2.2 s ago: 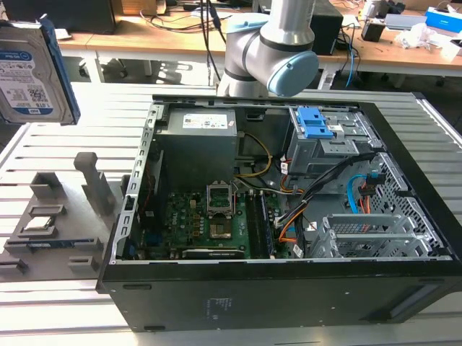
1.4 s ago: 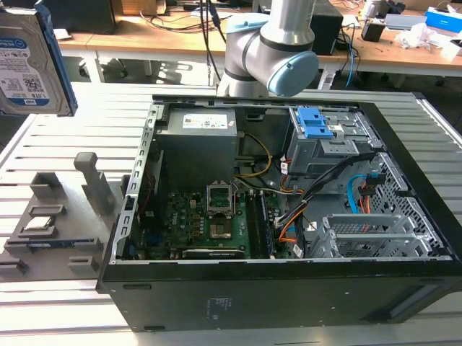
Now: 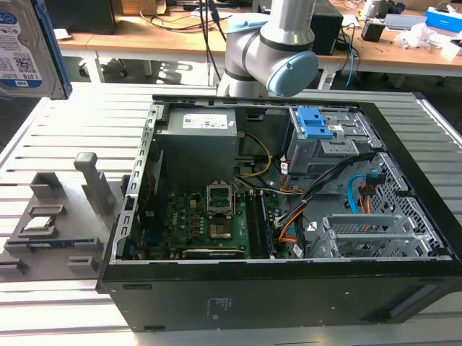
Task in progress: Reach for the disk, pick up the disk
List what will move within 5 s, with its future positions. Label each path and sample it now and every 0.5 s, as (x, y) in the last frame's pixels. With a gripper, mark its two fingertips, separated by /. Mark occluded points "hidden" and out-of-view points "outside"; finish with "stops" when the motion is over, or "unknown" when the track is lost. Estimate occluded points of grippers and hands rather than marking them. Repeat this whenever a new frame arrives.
hard disk in blue caddy: (13, 45) (29, 44) (46, 44) (62, 43) (79, 43) (96, 42) (116, 41) (138, 41) (161, 41) (183, 40) (205, 40)
gripper: outside outside outside outside/(4, 5) outside/(34, 5) outside/(61, 5) outside/(85, 5) outside/(111, 6) outside/(133, 6) outside/(162, 6) (187, 0)/(187, 6)

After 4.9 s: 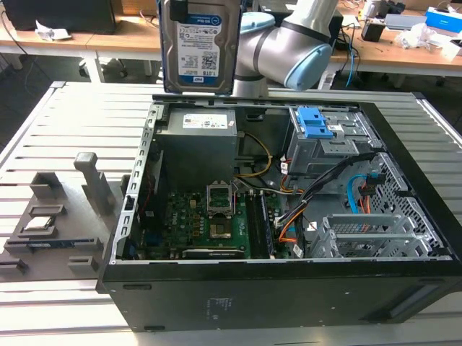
hard disk in blue caddy: (200, 40) (224, 39) (248, 39) (273, 39) (298, 38) (323, 38) (338, 38) (340, 38) (346, 37) (353, 37) (354, 39)
gripper: outside/(183, 6) (211, 0)/(212, 7) (239, 1)/(241, 7) (268, 2)/(272, 8) (289, 2)/(294, 8) (312, 3)/(318, 9) (328, 3)/(334, 9) (328, 2)/(334, 9) (333, 3)/(339, 9) (341, 3)/(346, 9) (341, 3)/(347, 9)

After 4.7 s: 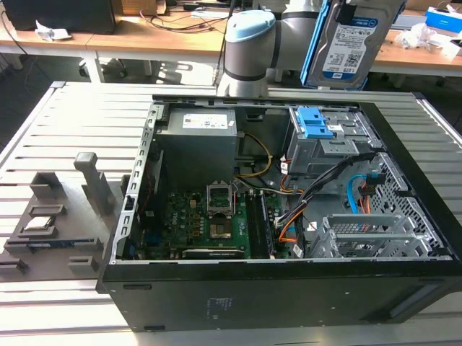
hard disk in blue caddy: (353, 37) (355, 40) (357, 43) (359, 46) (362, 51) (365, 55) (370, 60) (373, 65) (377, 70) (381, 74) (384, 78)
gripper: (341, 3)/(346, 9) (342, 4)/(348, 10) (345, 7)/(351, 14) (348, 11)/(354, 18) (351, 14)/(357, 22) (354, 18)/(361, 26) (358, 23)/(365, 31) (362, 27)/(369, 35) (365, 30)/(373, 39) (369, 35)/(378, 44) (372, 38)/(380, 48)

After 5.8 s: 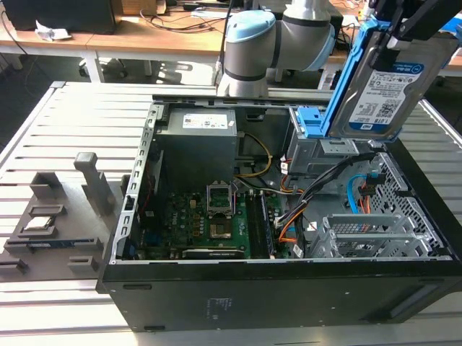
hard disk in blue caddy: (388, 83) (390, 87) (393, 90) (396, 94) (398, 98) (400, 101) (402, 104) (404, 106) (406, 109) (409, 112) (411, 116)
gripper: (376, 43)/(385, 53) (379, 47)/(389, 58) (383, 51)/(394, 62) (386, 54)/(397, 66) (389, 57)/(399, 69) (390, 59)/(402, 71) (392, 61)/(404, 74) (394, 63)/(406, 76) (397, 66)/(409, 79) (399, 69)/(412, 83) (403, 72)/(415, 87)

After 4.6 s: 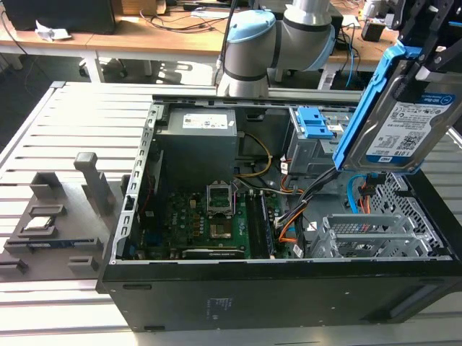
hard disk in blue caddy: (409, 113) (412, 117) (414, 120) (416, 124) (420, 129) (422, 133) (424, 137) (424, 142) (422, 148) (419, 155) (416, 164)
gripper: (400, 69)/(412, 83) (403, 73)/(416, 87) (406, 76)/(419, 91) (409, 79)/(422, 95) (412, 83)/(426, 99) (415, 87)/(429, 103) (418, 90)/(432, 106) (418, 96)/(433, 113) (414, 105)/(428, 123) (412, 111)/(426, 129) (411, 118)/(425, 137)

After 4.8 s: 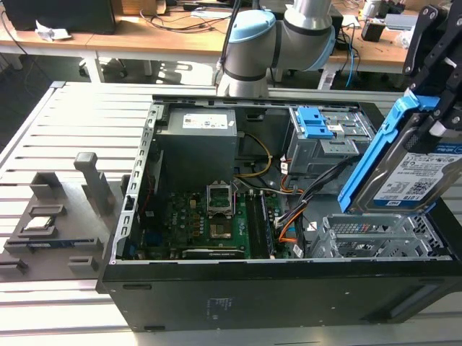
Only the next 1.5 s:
hard disk in blue caddy: (417, 161) (415, 169) (411, 176) (407, 181)
gripper: (411, 115)/(425, 133) (410, 125)/(424, 144) (405, 134)/(419, 153) (400, 142)/(413, 160)

